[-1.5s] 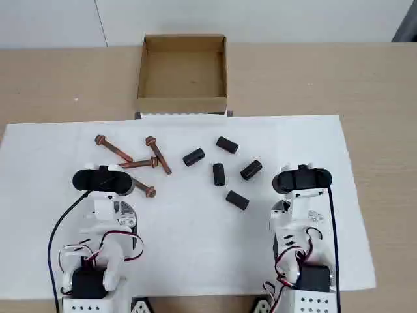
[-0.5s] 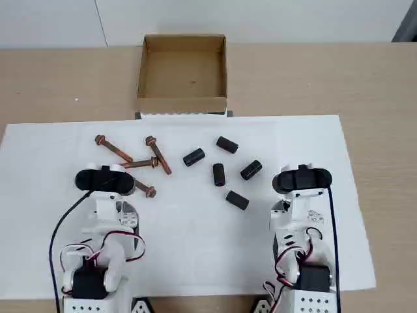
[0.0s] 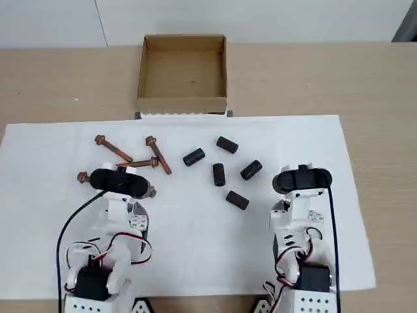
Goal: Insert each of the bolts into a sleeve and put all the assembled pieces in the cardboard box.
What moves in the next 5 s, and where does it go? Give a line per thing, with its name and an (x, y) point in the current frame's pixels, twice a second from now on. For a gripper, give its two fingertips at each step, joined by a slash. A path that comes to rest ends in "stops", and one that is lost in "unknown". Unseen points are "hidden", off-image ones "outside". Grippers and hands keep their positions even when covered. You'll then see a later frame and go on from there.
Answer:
black cylindrical sleeve: (227, 145) (227, 145) (227, 145) (227, 145) (227, 145) (227, 145) (227, 145) (227, 145) (229, 144) (233, 142) (237, 139)
left gripper: (130, 188)/(135, 189) (124, 182)/(129, 183) (118, 176)/(123, 177) (111, 163)/(117, 163) (99, 154)/(107, 154) (99, 157)/(108, 157) (103, 161)/(116, 163) stops
right gripper: (285, 185)/(290, 184) (291, 177)/(296, 177) (297, 170)/(303, 170) (298, 154)/(304, 155) (283, 141)/(290, 141) (256, 134)/(264, 129) (237, 142)/(246, 131) (225, 151)/(234, 137) (225, 152)/(233, 139) (230, 149)/(237, 136) (235, 146)/(241, 134)

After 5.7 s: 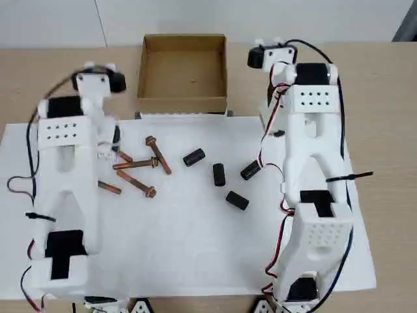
copper flange bolt: (114, 149) (114, 149) (114, 149) (114, 149) (115, 148) (115, 148) (114, 148) (130, 129) (158, 143) (170, 161) (167, 170)
black cylindrical sleeve: (276, 132) (297, 156) (301, 157) (301, 157) (301, 157) (301, 155) (300, 146) hidden (304, 173) hidden (246, 188)
left gripper: (98, 143)/(111, 143) (100, 136)/(115, 135) (95, 146)/(108, 140) (97, 161)/(108, 154) (99, 154)/(110, 146) (101, 147)/(112, 140) (105, 144)/(114, 139) (123, 122)/(132, 120) (153, 131)/(162, 132) (162, 151)/(175, 154) (157, 161)/(172, 162)
right gripper: (274, 138)/(278, 127) (295, 162)/(299, 150) (299, 163)/(303, 151) (299, 163)/(303, 151) (299, 163)/(303, 151) (299, 161)/(303, 150) (296, 150)/(304, 142) (297, 146)/(309, 142) (297, 167)/(312, 164) (278, 189)/(293, 184) (245, 196)/(260, 190)

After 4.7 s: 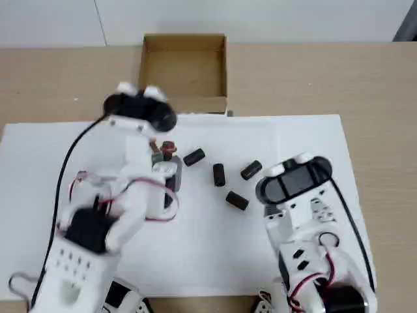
copper flange bolt: (169, 162) (169, 173) (177, 175) (179, 174) (180, 174) (183, 178) (188, 182) (194, 186) (198, 198) (205, 200) (210, 200)
black cylindrical sleeve: hidden (239, 190) (203, 203) (204, 202) (199, 205) (200, 204) (203, 203) (205, 201) hidden hidden hidden
left gripper: (161, 155)/(175, 158) (157, 164)/(173, 163) (164, 166)/(182, 162) (164, 164)/(182, 160) (163, 164)/(183, 160) (167, 168)/(186, 163) (173, 171)/(191, 167) (180, 175)/(198, 172) (184, 187)/(201, 185) (189, 185)/(211, 188) (187, 183)/(213, 190)
right gripper: (267, 195)/(281, 189) (231, 198)/(246, 192) (195, 209)/(211, 200) (195, 207)/(211, 198) (192, 212)/(208, 202) (193, 210)/(208, 201) (195, 208)/(210, 198) (198, 206)/(213, 195) (199, 207)/(213, 195) (202, 207)/(216, 194) (205, 205)/(219, 192)

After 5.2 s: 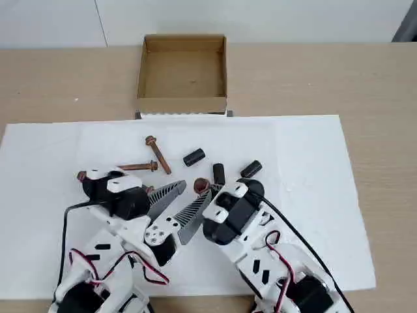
copper flange bolt: (211, 198) (222, 192) hidden hidden (209, 56) (203, 61) hidden hidden (205, 80) stops
black cylindrical sleeve: hidden hidden hidden hidden (210, 58) (204, 63) hidden hidden (207, 83) hidden (207, 83)
left gripper: (184, 182)/(212, 190) (155, 166)/(160, 167) (141, 170)/(146, 171) (132, 172)/(138, 173) stops
right gripper: (206, 204)/(220, 191) (214, 198)/(229, 188) (223, 157)/(237, 151) (220, 104)/(234, 99) (204, 63)/(217, 59) (197, 66)/(213, 61) (198, 71)/(217, 66) (202, 89)/(220, 85) (206, 112)/(223, 110) (207, 156)/(225, 154) (211, 172)/(228, 169)

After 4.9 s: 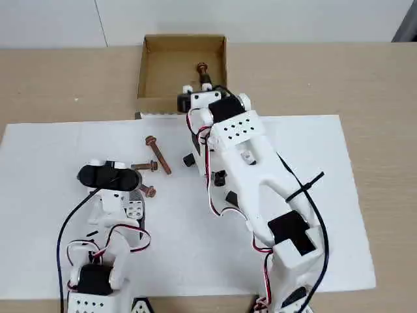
left gripper: (132, 172)/(137, 173) (132, 172)/(137, 173) (132, 172)/(137, 173) (132, 172)/(137, 173) (132, 172)/(137, 173) (118, 172)/(125, 173) (105, 167)/(117, 167) (113, 145)/(127, 141) (130, 140)/(144, 132) (140, 147)/(154, 140) (142, 149)/(157, 142)
right gripper: (211, 172)/(229, 169) (211, 173)/(227, 170) (211, 174)/(226, 171) (210, 170)/(223, 167) (216, 140)/(229, 137) (237, 165)/(251, 162) (254, 199)/(269, 196) (261, 205)/(276, 203) (262, 204)/(277, 202) stops

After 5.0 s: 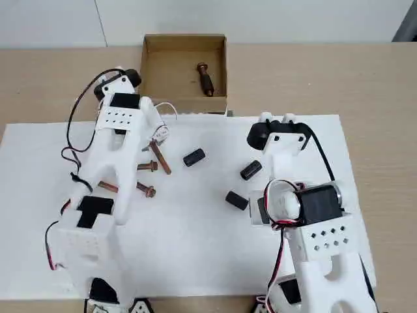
copper flange bolt: (158, 155) (158, 155) (156, 146) (152, 141) (146, 159) (139, 170) (140, 178) (155, 180) (178, 184) (181, 185) (184, 186)
black cylindrical sleeve: hidden hidden hidden (274, 176) (275, 177) (265, 175) hidden (208, 201) (200, 209) stops
left gripper: (142, 149)/(157, 142) (147, 153)/(160, 146) (149, 142)/(157, 137) (143, 132)/(152, 128) (136, 148)/(147, 145) (129, 163)/(143, 161) (129, 172)/(145, 168) (139, 171)/(157, 163) (161, 173)/(178, 168) (166, 173)/(182, 169) (170, 174)/(187, 171)
right gripper: (265, 203)/(280, 202) (265, 203)/(280, 202) (264, 194)/(280, 193) (266, 182)/(283, 181) (266, 183)/(285, 181) (257, 180)/(275, 176) (233, 187)/(249, 179) (200, 208)/(215, 197) (193, 215)/(208, 204) stops

